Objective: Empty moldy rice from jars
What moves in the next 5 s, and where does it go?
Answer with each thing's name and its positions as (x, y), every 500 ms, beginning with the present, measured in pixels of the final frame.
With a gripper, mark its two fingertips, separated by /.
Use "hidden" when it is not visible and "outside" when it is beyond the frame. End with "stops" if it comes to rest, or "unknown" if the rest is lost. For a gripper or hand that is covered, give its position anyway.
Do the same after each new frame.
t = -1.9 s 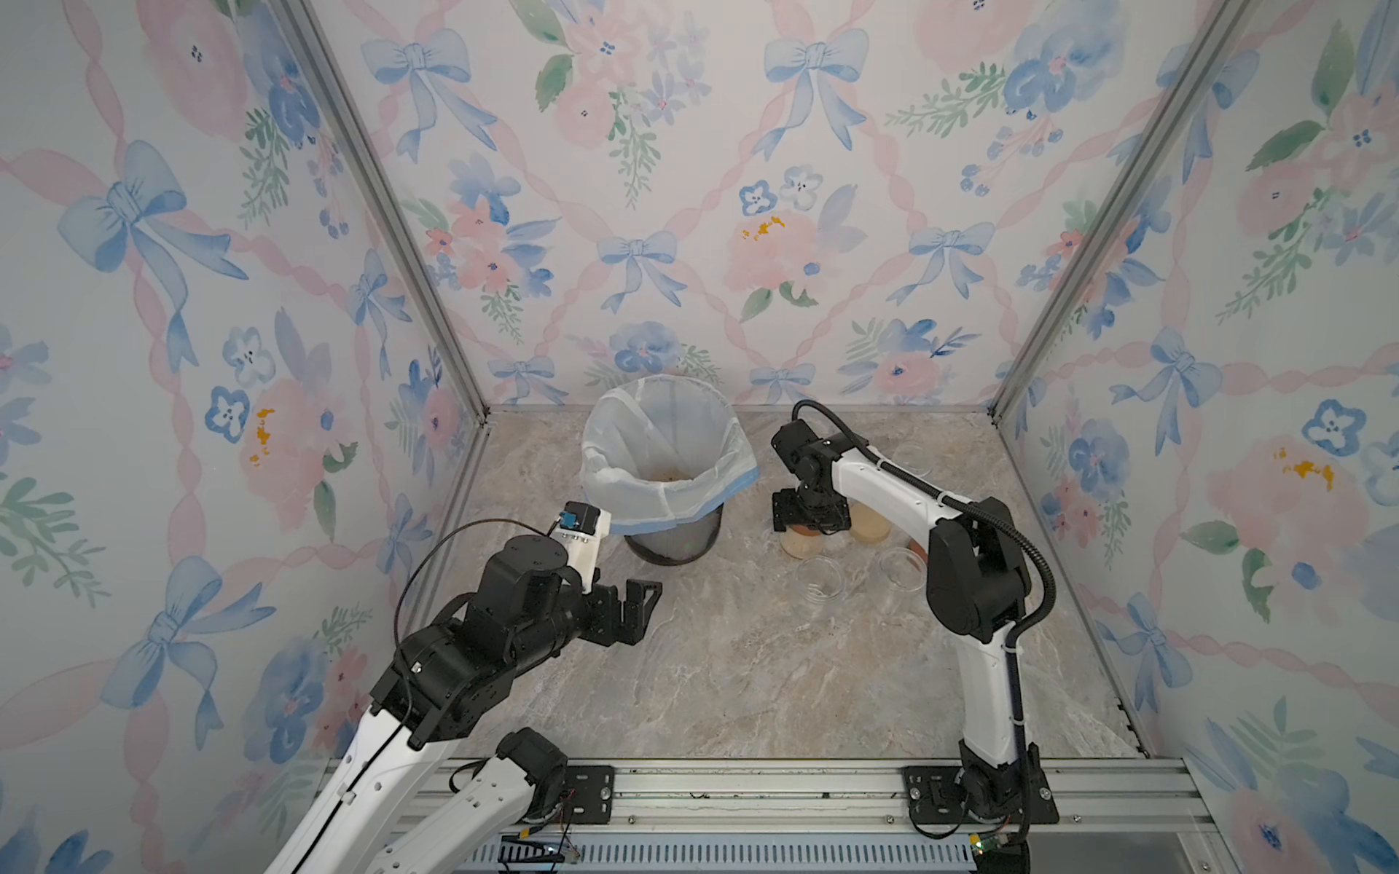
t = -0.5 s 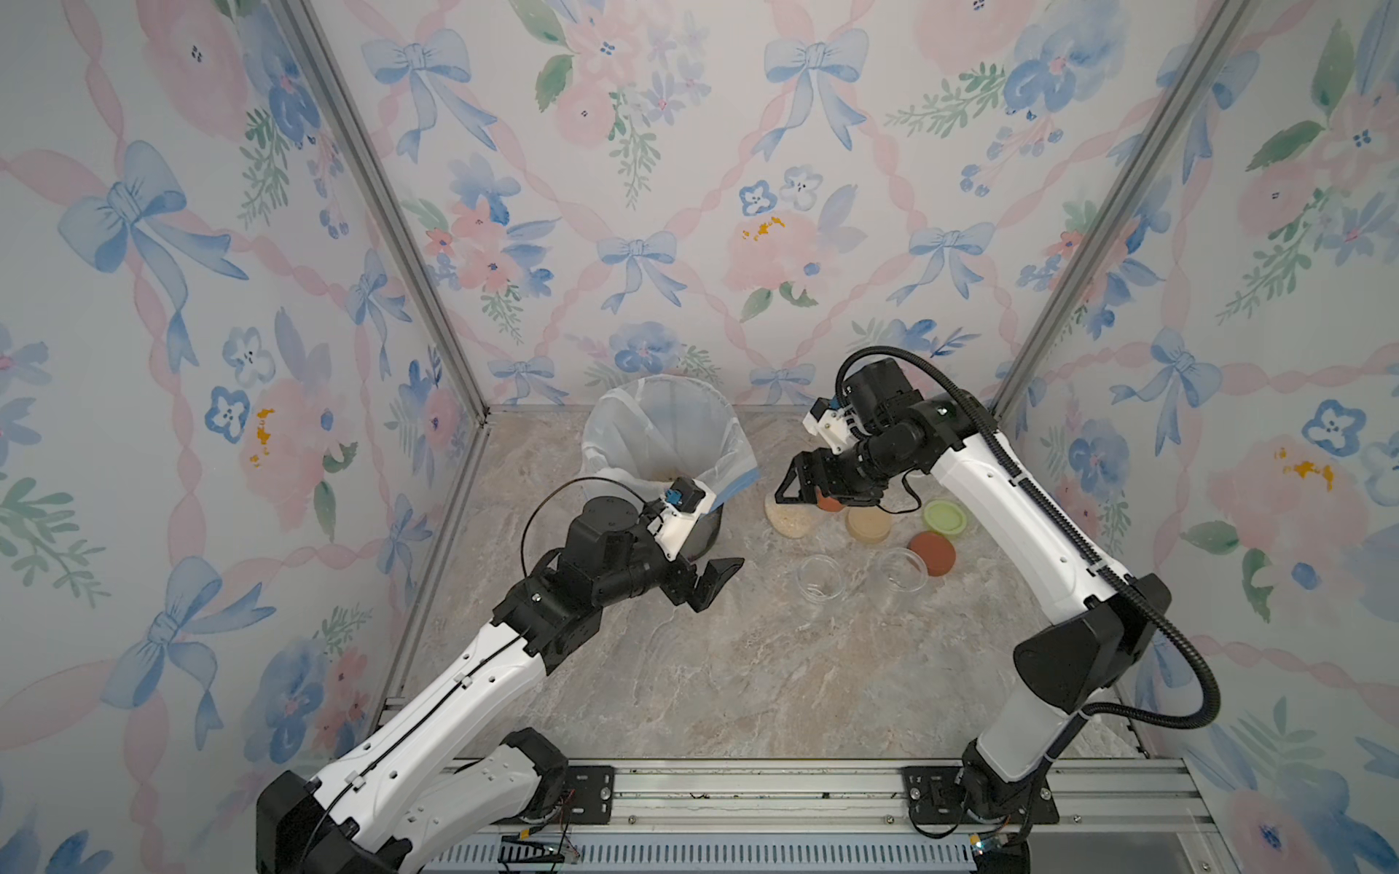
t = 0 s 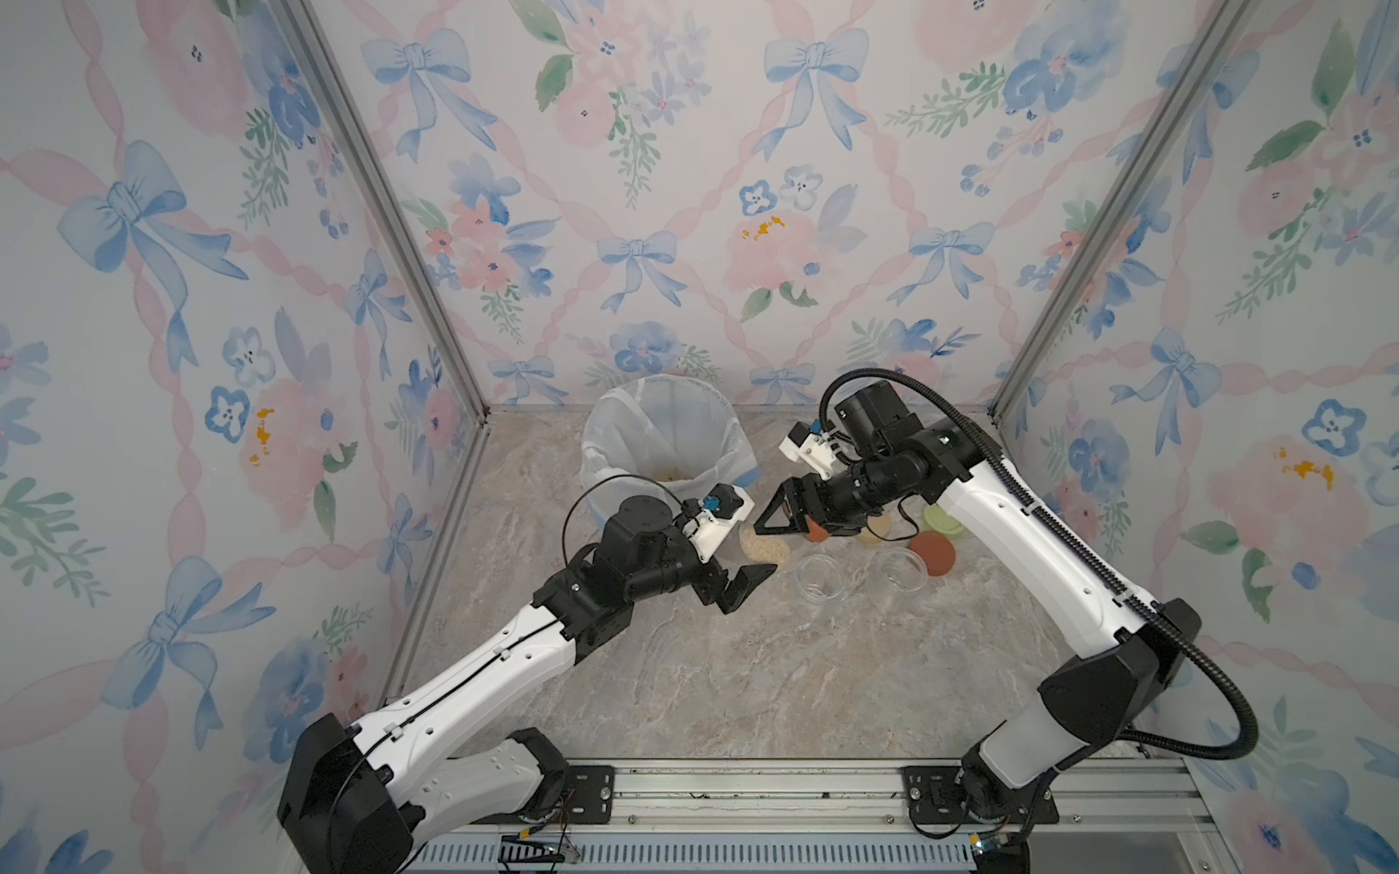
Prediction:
clear glass jar: (767, 538) (752, 548) (748, 548) (739, 540) (726, 520) (713, 498) (708, 494) (706, 494) (701, 494) stops
red-brown jar lid: (807, 524) (794, 531) (794, 531) (769, 489) (753, 469) (739, 448) (730, 438) (736, 431) (751, 416) (768, 408) (797, 429)
robot's left gripper: (736, 517)/(774, 568) (748, 520)/(781, 568) (751, 520)/(783, 568) (742, 506)/(779, 546) (724, 487)/(764, 521) (712, 470)/(757, 499) (706, 465)/(753, 491) (706, 467)/(752, 493) (712, 473)/(750, 504) (702, 469)/(741, 499) (697, 467)/(736, 497)
robot's right gripper: (759, 530)/(794, 533) (734, 540)/(766, 541) (737, 538)/(769, 542) (745, 503)/(779, 510) (745, 478)/(778, 487) (714, 431)/(757, 443) (696, 429)/(745, 439) (700, 430)/(740, 435) (714, 430)/(734, 429) (745, 393)/(772, 394) (787, 420)/(823, 429)

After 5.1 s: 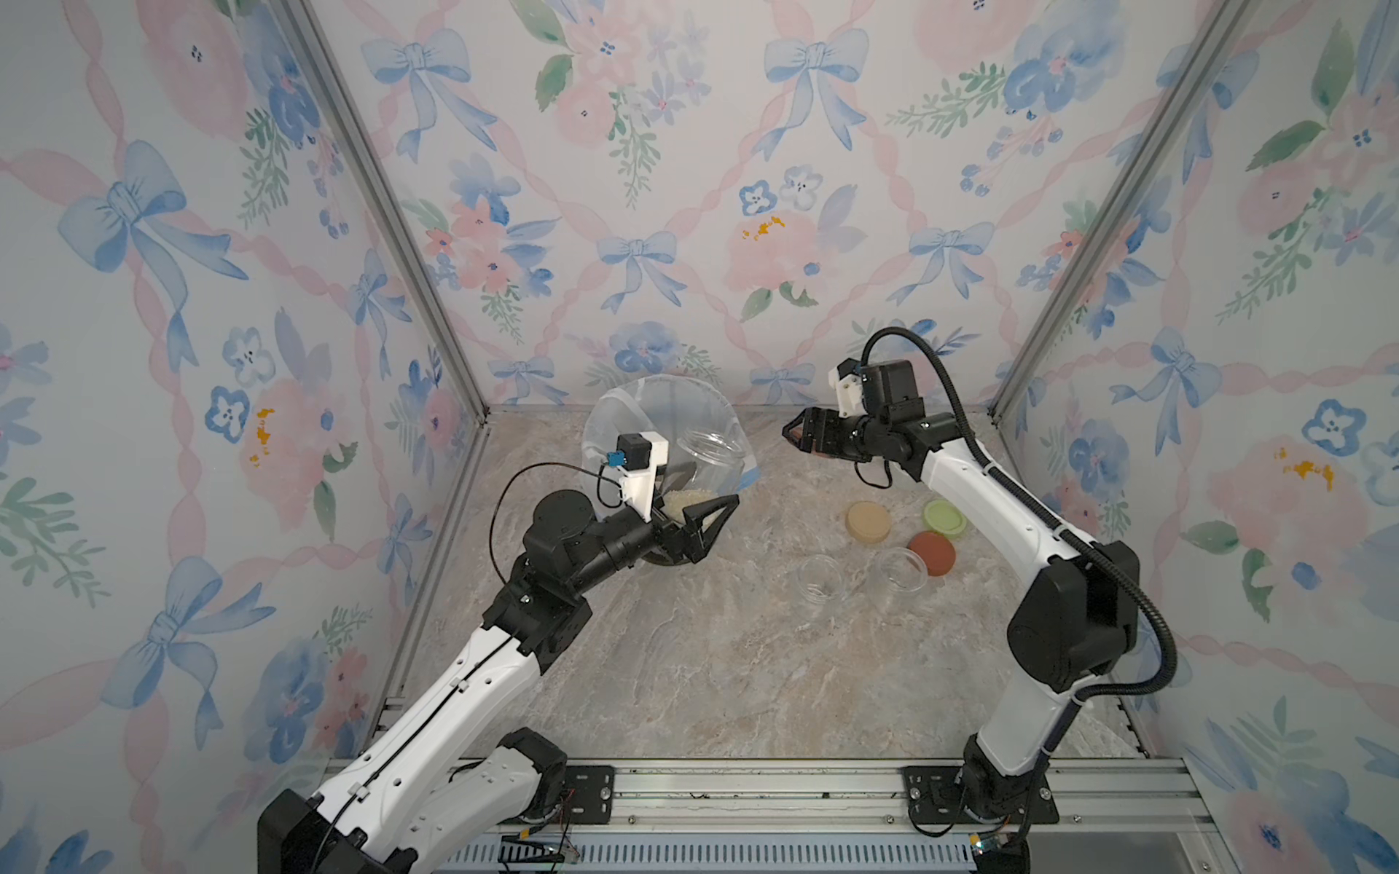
clear glass jar: (691, 489) (681, 488) (672, 487) (666, 486) (665, 482) (667, 472) (671, 460) (675, 450) (675, 449) stops
red-brown jar lid: (802, 433) (803, 463) (807, 482) (810, 502) stops
robot's left gripper: (695, 467)/(735, 498) (684, 467)/(724, 496) (679, 467)/(720, 495) (665, 464)/(708, 492) (665, 465)/(709, 492) (663, 452)/(709, 479) (665, 441)/(710, 466) (673, 437)/(717, 462) (677, 435)/(720, 460) stops
robot's right gripper: (786, 431)/(822, 439) (782, 470)/(820, 472) (785, 491)/(823, 490) (787, 504)/(832, 502) (796, 480)/(845, 481) (793, 432)/(843, 442) (759, 394)/(802, 413) (709, 403)/(752, 416) (668, 411)/(713, 421) (656, 412)/(699, 425) (655, 410)/(695, 422)

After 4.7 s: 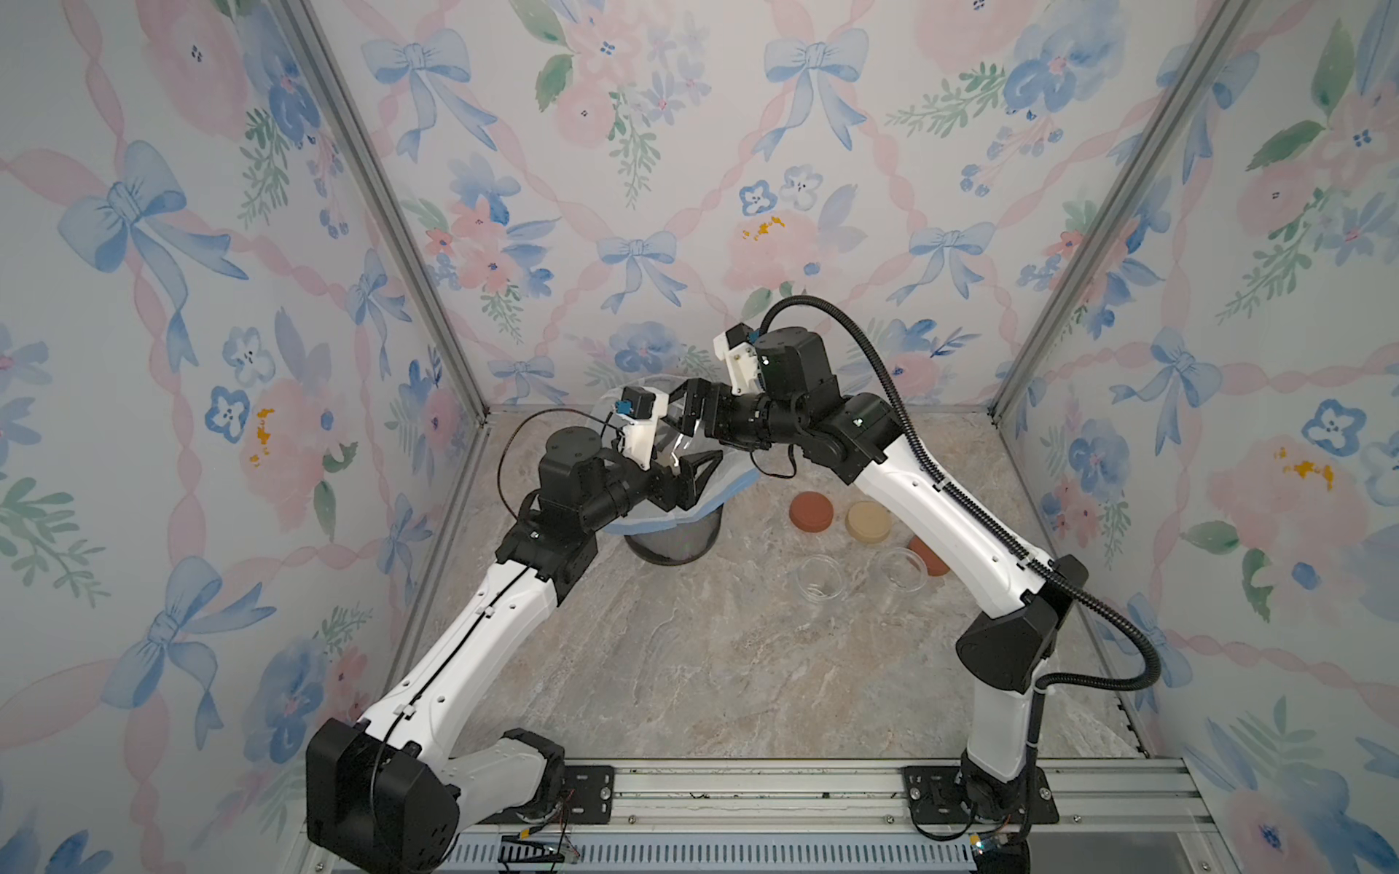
clear glass jar: (675, 444) (669, 436) (662, 428) (652, 419) (643, 413) (638, 406) (639, 405) (641, 406) (644, 406) stops
robot's left gripper: (676, 430)/(719, 454) (675, 428)/(716, 448) (640, 403)/(694, 426) (628, 407)/(680, 429) (629, 404)/(680, 422) (631, 401)/(683, 415) (631, 396)/(676, 407) (633, 387)/(680, 396) (621, 369)/(674, 375) (618, 375)/(672, 376) (623, 409)/(674, 404)
robot's right gripper: (654, 410)/(697, 423) (652, 408)/(691, 420) (651, 391)/(686, 418) (646, 372)/(669, 414) (641, 368)/(657, 414) (637, 363)/(650, 411) (636, 366)/(649, 413) (662, 366)/(683, 415) (714, 379)/(744, 420) (728, 381)/(764, 410) (731, 389)/(769, 412)

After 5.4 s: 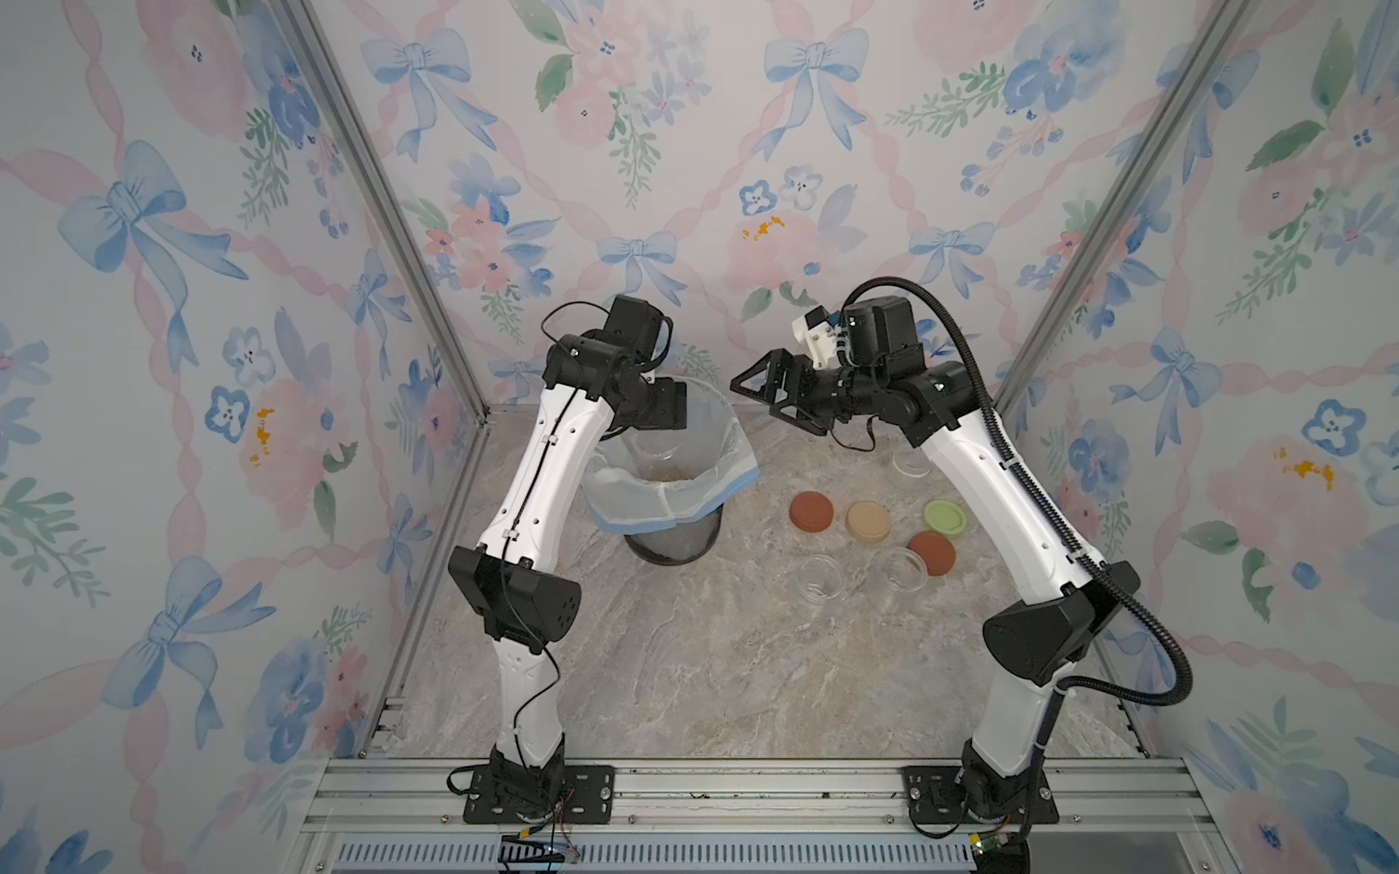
robot's left gripper: (628, 420)/(680, 418) (637, 418)/(674, 390) (623, 404)/(672, 393) (618, 391)/(673, 387) (649, 468)/(696, 462) (659, 443)/(697, 421) (652, 421)/(691, 400) (630, 399)/(683, 393) (640, 424)/(690, 420) (642, 411)/(692, 419) (637, 400)/(691, 414)
robot's right gripper: (734, 385)/(770, 409) (736, 382)/(772, 408) (736, 380)/(771, 408) (741, 375)/(774, 405) (739, 375)/(771, 406) (739, 375)/(770, 407) (737, 376)/(769, 407) (735, 378)/(767, 410) (734, 375)/(765, 412) (710, 377)/(736, 426) (689, 370)/(709, 425)

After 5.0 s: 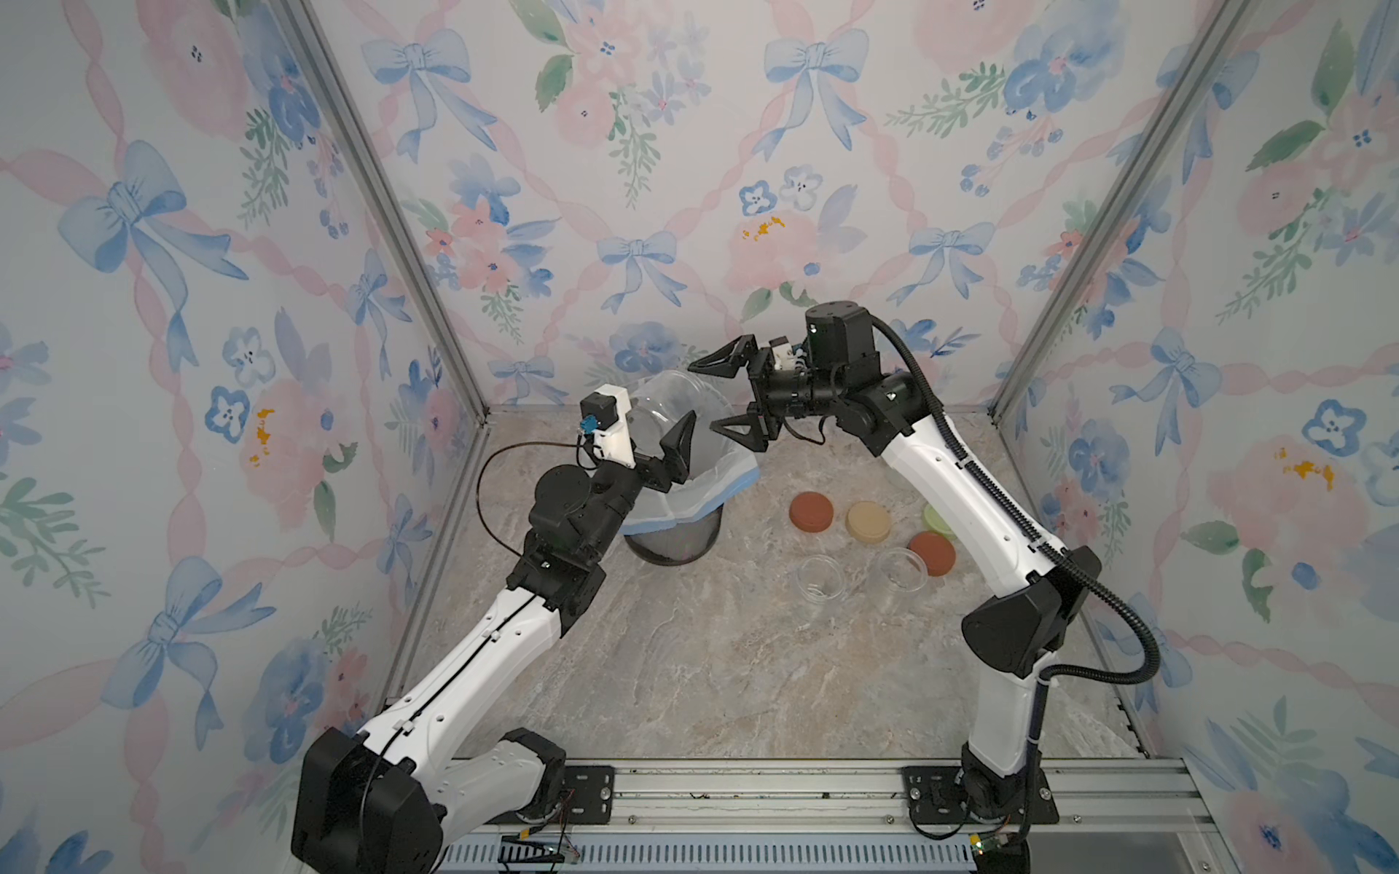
clear glass jar: (669, 417) (673, 414) (677, 411) (680, 409) (706, 402) (715, 462) (717, 546) (713, 586) (695, 592) stops
robot's left gripper: (637, 400)/(691, 414) (647, 395)/(700, 409) (653, 391)/(706, 405) (647, 388)/(708, 402) (621, 405)/(684, 421) (609, 457)/(670, 479) (597, 507)/(651, 528) (599, 548)/(649, 560) stops
robot's right gripper: (689, 370)/(710, 425) (657, 369)/(676, 427) (655, 367)/(672, 419) (661, 369)/(679, 417) (682, 369)/(704, 411) (685, 431)/(723, 447) (690, 531)/(735, 517) (683, 583)/(726, 559) (664, 594)/(702, 568) (657, 584)/(701, 553) (670, 569)/(717, 537)

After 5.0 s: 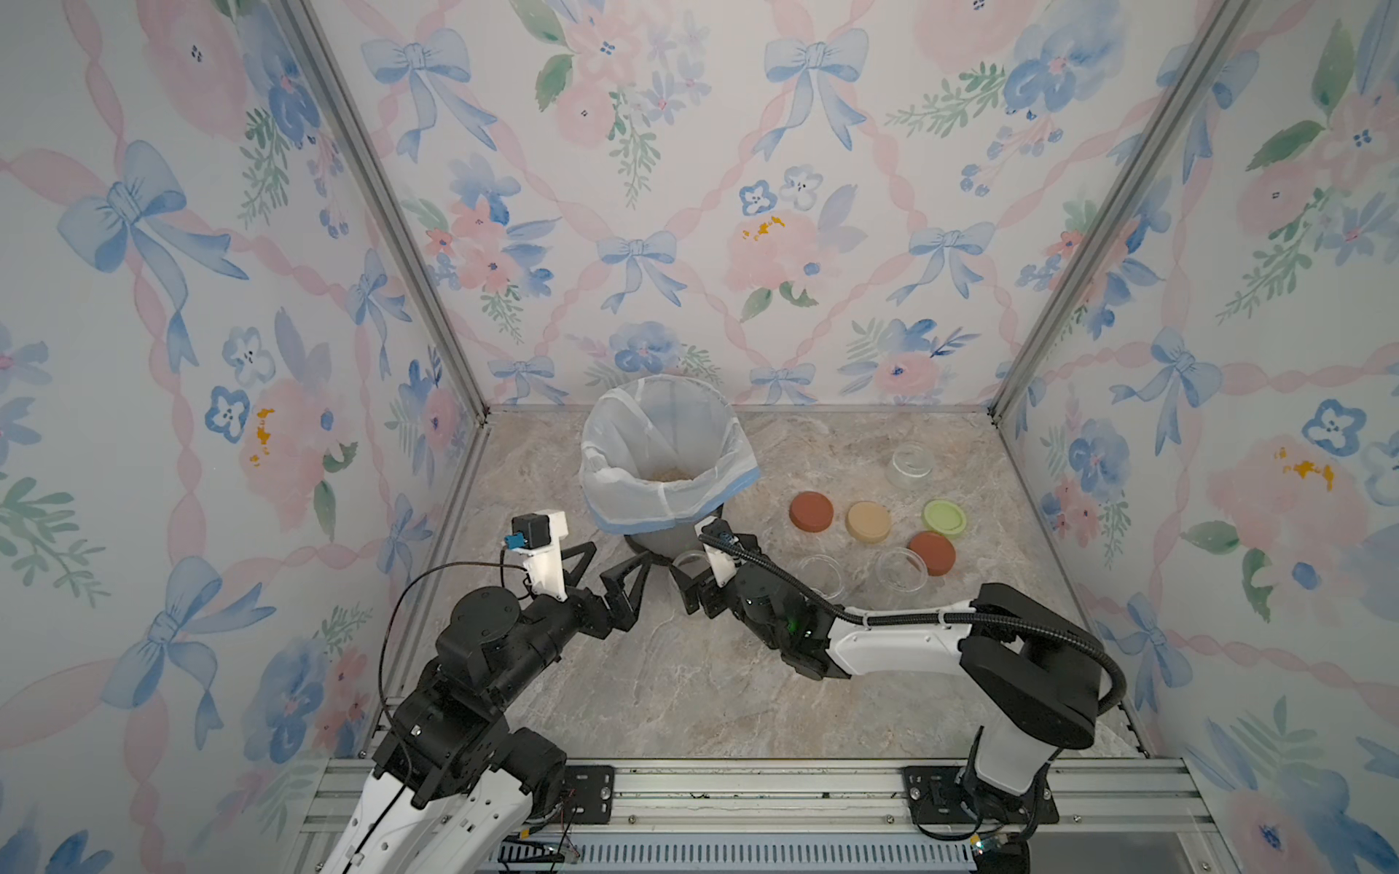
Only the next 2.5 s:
robot's left gripper: (596, 546)/(649, 556) (575, 532)/(636, 536) (541, 535)/(599, 523) (535, 537)/(593, 531) (543, 529)/(600, 529) (557, 527)/(611, 530)
robot's right gripper: (670, 569)/(717, 537) (734, 539)/(783, 510) (858, 471)/(912, 467) (904, 499)/(957, 504) (907, 515)/(961, 520) (909, 510)/(963, 516)

